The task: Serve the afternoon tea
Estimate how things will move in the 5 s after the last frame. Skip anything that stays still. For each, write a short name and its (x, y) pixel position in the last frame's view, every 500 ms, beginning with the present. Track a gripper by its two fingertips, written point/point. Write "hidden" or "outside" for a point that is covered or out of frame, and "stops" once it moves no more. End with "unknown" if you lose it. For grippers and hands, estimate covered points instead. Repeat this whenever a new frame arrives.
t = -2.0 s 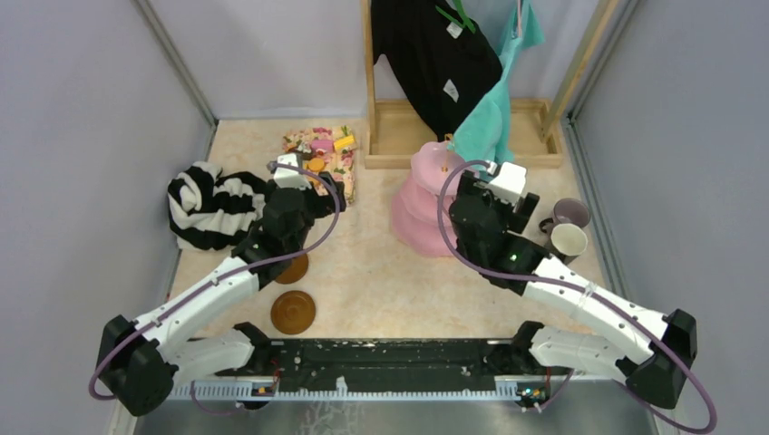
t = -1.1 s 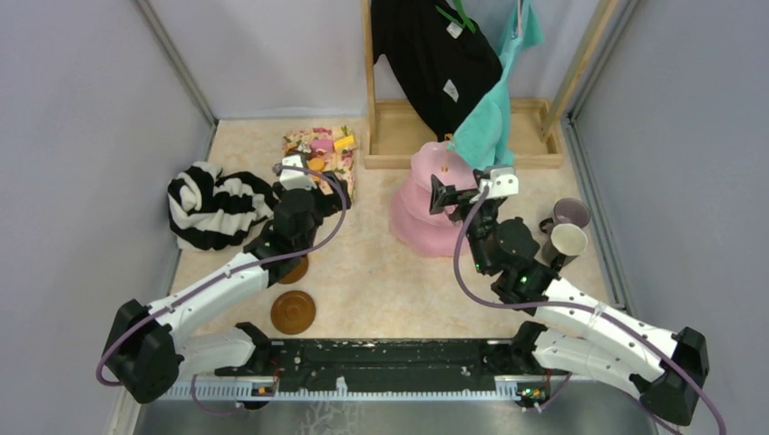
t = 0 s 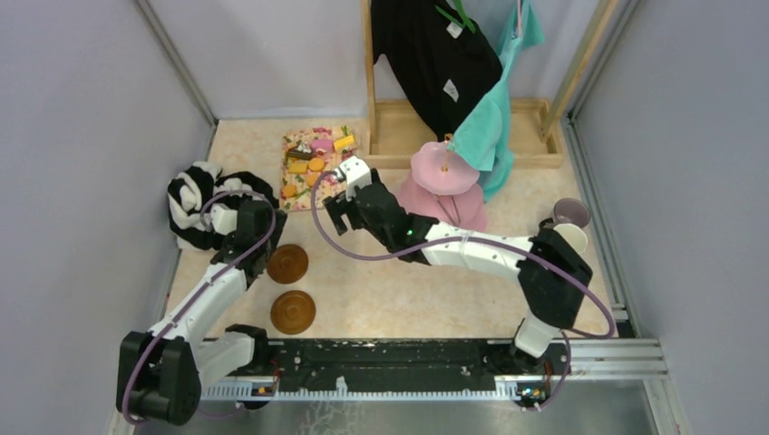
floral tray with pastries: (320, 168) (320, 168) (320, 168) (320, 168) (320, 168) (321, 169) (325, 181) (326, 199) (333, 209) (344, 211) (347, 211)
yellow cake slice: (345, 142) (345, 142) (345, 142) (345, 142) (345, 142) (345, 142) (353, 149) (352, 162) (363, 173) (381, 182) (386, 183)
brown wooden saucer: (287, 263) (286, 262) (285, 261) (282, 257) (278, 250) (275, 248) (271, 252) (266, 256) (264, 257) (264, 256) (268, 249)
robot's left gripper: (271, 234)/(279, 211) (278, 257)/(279, 238) (279, 261)/(278, 243) (275, 252)/(275, 234) (272, 243)/(272, 226) (267, 246)/(266, 228) (262, 253)/(261, 236) (257, 258)/(255, 240) (255, 259)/(254, 242) (258, 251)/(260, 236) (264, 242)/(266, 227)
robot's right gripper: (332, 210)/(360, 192) (320, 218)/(342, 196) (316, 220)/(336, 197) (319, 215)/(337, 193) (322, 215)/(336, 197) (327, 211)/(330, 206) (332, 226)/(334, 223) (336, 244)/(338, 241) (338, 258)/(340, 255) stops

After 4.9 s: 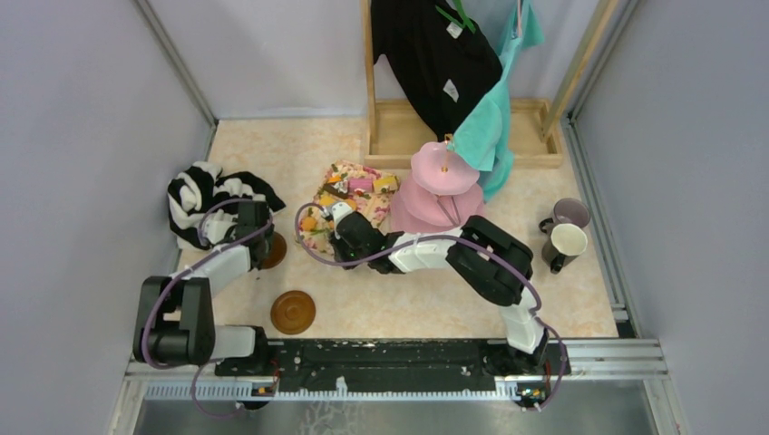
floral tray with pastries: (347, 210) (344, 215) (338, 224) stops
robot's left gripper: (262, 243)/(265, 229) (264, 242)/(266, 227) (254, 258)/(254, 236) (248, 253)/(250, 226) (243, 222)/(253, 194) (282, 195)/(299, 175) (295, 183)/(317, 169) (303, 183)/(325, 171) (309, 181)/(330, 169) stops
robot's right gripper: (337, 258)/(340, 256) (328, 264)/(331, 262) (322, 273)/(325, 270) (318, 281)/(331, 266) (330, 260)/(347, 242) (349, 229)/(374, 211) (404, 220)/(433, 210) (441, 211)/(473, 206) (441, 209)/(472, 203) (437, 211)/(467, 204) (436, 212)/(465, 205)

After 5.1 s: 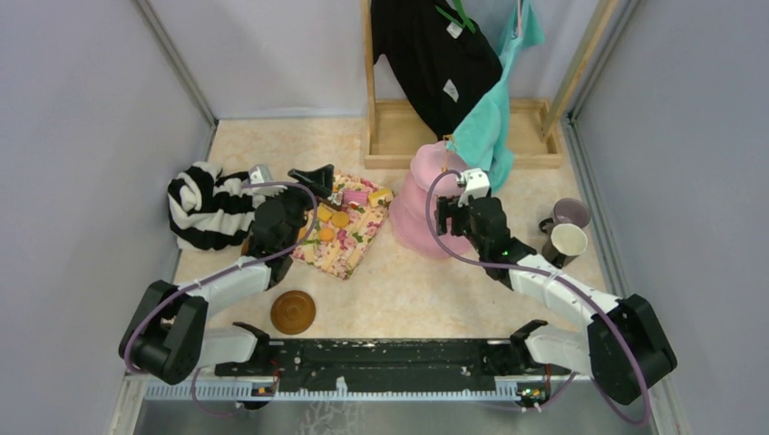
pink tongs: (453, 210) (452, 209) (451, 208) (451, 208) (452, 209) (453, 211) (453, 213) (453, 214) (454, 217) (439, 232) (409, 242)
robot's right gripper: (437, 211)/(464, 204) (435, 209)/(462, 203) (439, 206)/(455, 202) (440, 206)/(452, 203) (444, 209)/(453, 207) (448, 212)/(456, 210) (450, 216)/(458, 215) (452, 220)/(461, 219) (457, 224)/(466, 223) (451, 240)/(461, 238) (421, 265)/(430, 260)

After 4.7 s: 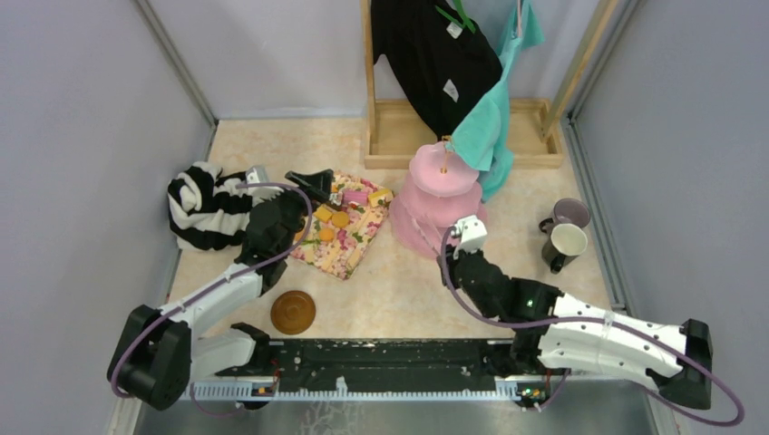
yellow cake slice: (381, 196) (381, 196) (381, 196) (381, 196) (381, 196) (380, 196) (380, 196) (377, 195) (374, 191) (368, 188) (364, 186)
pink tongs: (430, 240) (390, 243) (369, 234) (375, 214) (377, 211) (377, 210) (377, 209) (377, 207) (377, 206) stops
robot's left gripper: (311, 183)/(330, 170) (303, 195)/(323, 179) (285, 200)/(303, 181) (277, 210)/(289, 188) (275, 212)/(286, 189) stops
robot's right gripper: (440, 256)/(449, 253) (408, 259)/(417, 254) (386, 243)/(393, 237) (381, 228)/(386, 222) (382, 226)/(387, 219) (386, 227)/(391, 220) (384, 224)/(389, 216) (387, 221)/(391, 213) stops

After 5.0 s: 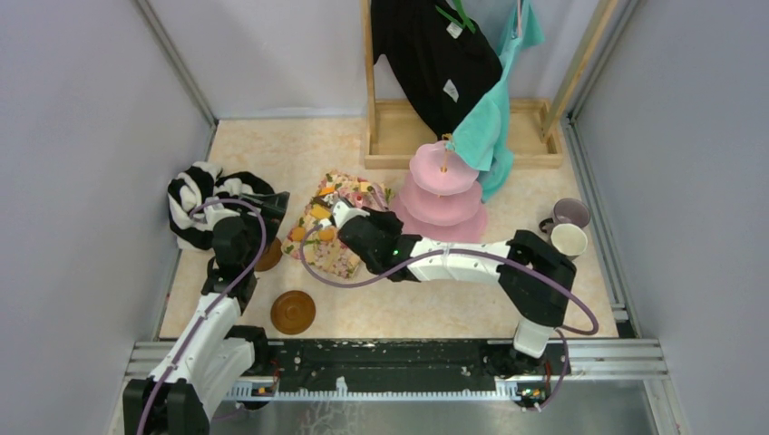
yellow cake slice: (364, 186) (373, 187) (387, 189) (400, 191) (408, 193) (412, 191) stops
pink tongs: (373, 202) (380, 206) (392, 210) (405, 212) (414, 215) (421, 213) (424, 210) (425, 210) (425, 210) (431, 213) (432, 216)
robot's right gripper: (388, 216)/(390, 213) (391, 222)/(394, 219) (405, 229)/(408, 226) (417, 232)/(421, 230) (424, 235)/(428, 233) (432, 232)/(435, 230) (430, 226)/(433, 224) (428, 227)/(434, 223) (429, 228)/(436, 224) (432, 231)/(439, 226) (441, 230)/(444, 228)

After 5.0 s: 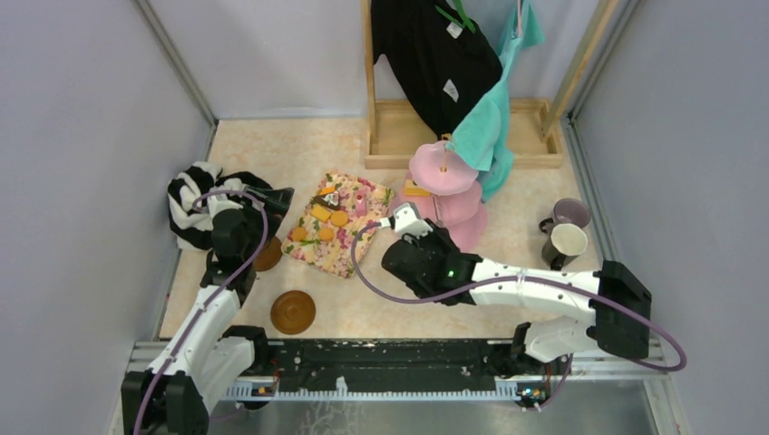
pink tongs: (433, 216) (428, 221) (418, 232) (395, 229) (371, 226) (376, 245) (390, 268) (398, 276) (399, 276) stops
robot's left gripper: (279, 211)/(290, 189) (279, 211)/(290, 189) (279, 212)/(291, 190) (279, 211)/(291, 189) (278, 211)/(290, 189) (275, 212)/(287, 190) (278, 212)/(290, 190) (283, 212)/(296, 191) (289, 214)/(303, 193) (291, 216)/(306, 195) (293, 216)/(309, 196)
robot's right gripper: (441, 230)/(445, 228) (440, 233)/(444, 231) (435, 244)/(439, 241) (423, 244)/(427, 241) (387, 241)/(391, 238) (368, 233)/(375, 229) (366, 225)/(371, 223) (372, 241)/(386, 235) (386, 263)/(403, 253) (388, 267)/(401, 260) (394, 269)/(399, 266)

